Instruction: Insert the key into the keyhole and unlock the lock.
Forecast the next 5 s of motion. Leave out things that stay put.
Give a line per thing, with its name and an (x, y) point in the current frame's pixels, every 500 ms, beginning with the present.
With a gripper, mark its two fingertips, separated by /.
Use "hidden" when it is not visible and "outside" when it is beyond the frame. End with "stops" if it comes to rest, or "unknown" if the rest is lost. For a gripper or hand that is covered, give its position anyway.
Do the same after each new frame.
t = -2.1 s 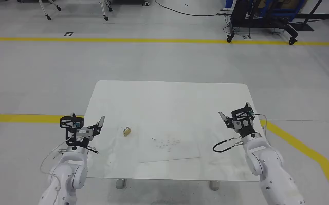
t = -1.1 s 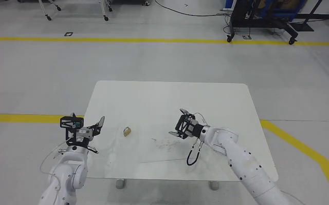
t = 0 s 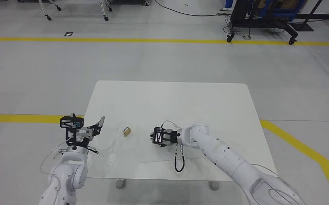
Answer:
small silver key: hidden hidden hidden hidden hidden hidden hidden (162, 125) (167, 120) (173, 116) (178, 111)
clear plastic sheet: (168, 143) (174, 136) stops
robot's left gripper: (74, 114)/(107, 118) (74, 114)/(107, 118) (74, 114)/(107, 118) (108, 112)/(133, 132) (128, 114)/(146, 136) (132, 116)/(147, 139) (137, 118)/(151, 141) (137, 113)/(153, 135) (128, 108)/(150, 129) (124, 105)/(147, 128) (147, 103)/(152, 127)
robot's right gripper: (150, 140)/(151, 136) (157, 127)/(157, 127) (158, 126)/(158, 126) (158, 126)/(158, 126) (158, 126)/(158, 126) (158, 126)/(158, 126) (159, 126)/(159, 125) (160, 124)/(160, 124) (168, 116)/(168, 116) (176, 114)/(176, 114) (180, 108)/(180, 107)

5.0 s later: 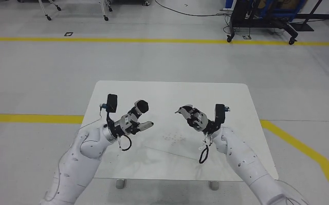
small silver key: (178, 111) (173, 108) (168, 106) (165, 104) (163, 104) (162, 106) (161, 108) (158, 107) (158, 108) (161, 113) (161, 116)
robot's left gripper: (147, 103)/(152, 127) (155, 105)/(147, 117) (163, 108)/(161, 113) (164, 110)/(163, 113) (163, 108)/(162, 110) (159, 106)/(158, 108) (159, 108)/(159, 108) (158, 107)/(158, 107) (154, 104)/(154, 104) (160, 113)/(160, 113) (162, 114)/(162, 114)
robot's right gripper: (180, 108)/(180, 107) (175, 102)/(175, 102) (170, 101)/(170, 101) (167, 100)/(167, 100) (165, 103)/(165, 103) (164, 107)/(164, 107) (164, 107)/(164, 107) (163, 110)/(163, 107) (161, 125)/(165, 101) (164, 125)/(166, 110) (162, 123)/(162, 115)

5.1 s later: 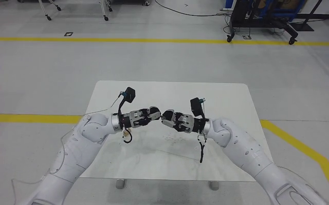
small silver key: (161, 116) (161, 116) (162, 116) (166, 113) (172, 109) (172, 109) (172, 109) (172, 109) (172, 109) (172, 109) (170, 107)
brass padlock: (127, 131) (127, 131) (127, 131) (127, 131) (127, 131) hidden hidden hidden (131, 128) (144, 115) (150, 113)
robot's left gripper: (162, 114)/(162, 114) (161, 114)/(161, 114) (160, 113)/(160, 113) (158, 109)/(159, 115) (146, 103)/(154, 120) (118, 115)/(137, 130) (122, 123)/(136, 132) (125, 128)/(132, 132) (129, 129)/(129, 129) (144, 111)/(144, 111) (151, 110)/(151, 110)
robot's right gripper: (162, 122)/(163, 114) (161, 121)/(162, 115) (162, 117)/(162, 116) (166, 115)/(166, 115) (173, 110)/(173, 110) (173, 110)/(173, 110) (173, 110)/(173, 110) (173, 110)/(173, 110) (173, 110)/(173, 110) (173, 110)/(173, 110) (175, 104)/(175, 104)

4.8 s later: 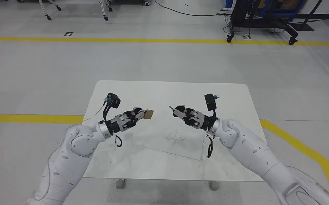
small silver key: (172, 109) (167, 103) (164, 97) (158, 103) (160, 103) (160, 106) (160, 110) (159, 109) (158, 108) (158, 106) (157, 105)
brass padlock: (147, 114) (156, 112) (159, 112) (145, 113) (149, 111) (150, 106) (152, 102) (153, 101) stops
robot's left gripper: (145, 113)/(146, 113) (155, 110)/(155, 110) (158, 111)/(158, 111) (153, 107)/(153, 107) (155, 105)/(155, 105) (153, 98)/(153, 97) (154, 94)/(154, 94) (156, 96)/(156, 96) stops
robot's right gripper: (173, 110)/(173, 110) (168, 104)/(168, 104) (164, 98)/(164, 98) (159, 104)/(159, 104) (161, 104)/(161, 104) (162, 109)/(162, 109) (161, 113)/(161, 113) (160, 109)/(160, 109) (159, 108)/(159, 108) (158, 107)/(158, 107) (158, 104)/(158, 104)

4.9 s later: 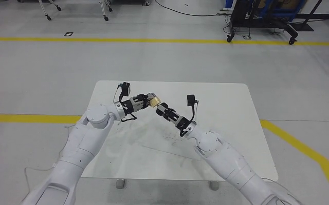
robot's right gripper: (158, 105)/(158, 105) (158, 102)/(159, 105) (160, 106)/(155, 118) (156, 109)/(152, 115) (159, 105)/(156, 109) (157, 107)/(157, 107) (154, 109)/(154, 109) (154, 109)/(154, 109) (155, 107)/(151, 113) (154, 107)/(151, 112) (156, 108)/(153, 111)

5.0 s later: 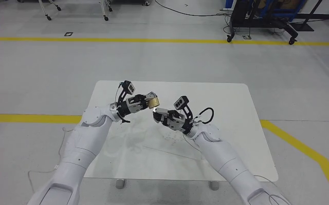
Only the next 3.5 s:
small silver key: (155, 108) (157, 109) (160, 108) (161, 115) (163, 122) (166, 128) stops
brass padlock: (153, 101) (154, 102) (156, 101) (159, 108) (162, 116) (165, 122) stops
robot's left gripper: (157, 96)/(157, 96) (158, 97)/(158, 97) (157, 96)/(157, 96) (157, 95)/(157, 95) (165, 113)/(165, 113) (165, 119)/(166, 119) (155, 114)/(174, 117) (144, 90)/(161, 88)
robot's right gripper: (156, 108)/(153, 111) (157, 108)/(157, 108) (161, 107)/(160, 108) (179, 97)/(168, 107) (212, 93)/(202, 99) stops

